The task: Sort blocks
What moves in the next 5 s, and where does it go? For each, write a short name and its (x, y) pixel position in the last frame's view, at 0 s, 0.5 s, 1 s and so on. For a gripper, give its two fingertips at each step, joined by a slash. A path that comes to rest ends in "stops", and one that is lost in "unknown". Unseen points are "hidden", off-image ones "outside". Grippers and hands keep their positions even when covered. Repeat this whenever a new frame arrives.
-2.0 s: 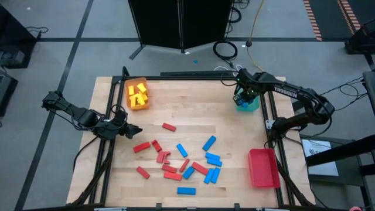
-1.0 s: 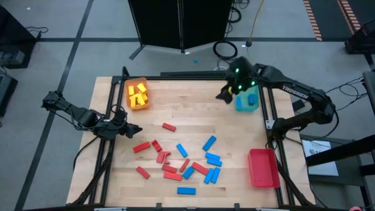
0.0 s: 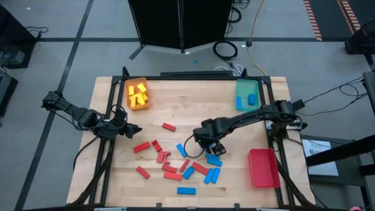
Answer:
robot's right gripper: (213, 147)/(208, 135) (212, 150)/(207, 140) (210, 145)/(209, 142) (208, 122)/(208, 119) (232, 82)/(234, 79) (247, 77)/(250, 75) (245, 93)/(247, 92) (243, 96)/(248, 92) (224, 103)/(227, 99) (207, 144)/(207, 137) (210, 163)/(210, 152)

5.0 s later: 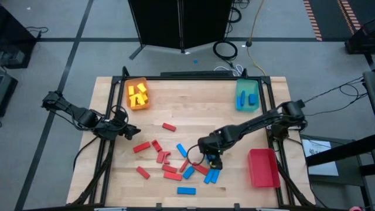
blue rectangular block: (213, 156) (212, 155) hidden hidden hidden hidden hidden hidden hidden (247, 97) (246, 100)
robot's right gripper: (210, 163)/(210, 152) (212, 158)/(213, 148) (213, 145)/(215, 136) (212, 146)/(214, 138) (213, 143)/(214, 141) (197, 129)/(198, 126) (216, 90)/(217, 88) (243, 75)/(245, 74) (251, 87)/(253, 86) (247, 93)/(249, 92) (245, 93)/(250, 91)

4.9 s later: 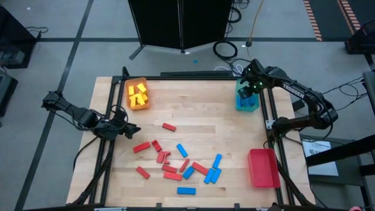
blue rectangular block: (217, 161) (217, 161) (217, 161) (217, 161) (217, 161) hidden hidden hidden hidden hidden (241, 91)
robot's right gripper: (245, 93)/(250, 91) (234, 93)/(238, 91) (223, 126)/(224, 122) (212, 153)/(211, 146) (219, 164)/(215, 153) (220, 163)/(214, 153) (217, 158)/(216, 156) (216, 146)/(216, 143) (227, 111)/(227, 109) (240, 92)/(242, 91) (246, 90)/(248, 89)

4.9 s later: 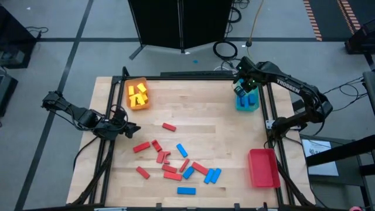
blue rectangular block: (241, 90) (244, 96) (245, 98) (246, 98) hidden hidden (246, 98) stops
robot's right gripper: (245, 88)/(247, 87) (247, 94)/(249, 93) (246, 92)/(248, 91) (246, 94)/(250, 92) (237, 99)/(241, 97) (208, 130)/(210, 121) (217, 170)/(214, 158) (221, 178)/(217, 166) (217, 173)/(216, 166) (215, 163)/(215, 162) (204, 172)/(200, 164)

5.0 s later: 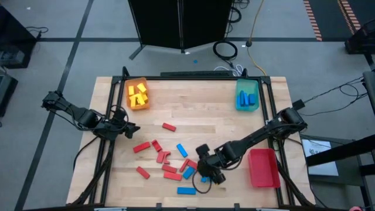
blue rectangular block: (206, 174) hidden (207, 165) (208, 160) (208, 154) (208, 150) hidden hidden hidden (209, 147) (209, 147)
robot's right gripper: (204, 172)/(200, 164) (213, 179)/(206, 171) (217, 165)/(213, 157) (211, 156)/(208, 148) (217, 156)/(215, 145) (213, 157)/(212, 148) (212, 158)/(211, 149) (218, 159)/(217, 152) (222, 164)/(222, 158) (224, 176)/(224, 167) (237, 174)/(238, 163)

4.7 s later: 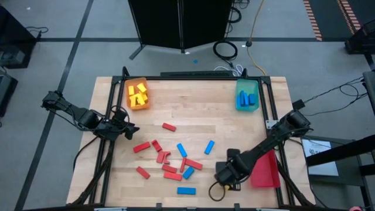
robot's right gripper: (231, 177)/(232, 167) (236, 180)/(237, 168) (233, 179)/(235, 168) (234, 173)/(234, 170) (228, 156)/(229, 154) (236, 113)/(238, 111) (246, 92)/(248, 91) (243, 97)/(248, 94) (238, 92)/(247, 88) (222, 95)/(228, 92) (208, 125)/(211, 119)

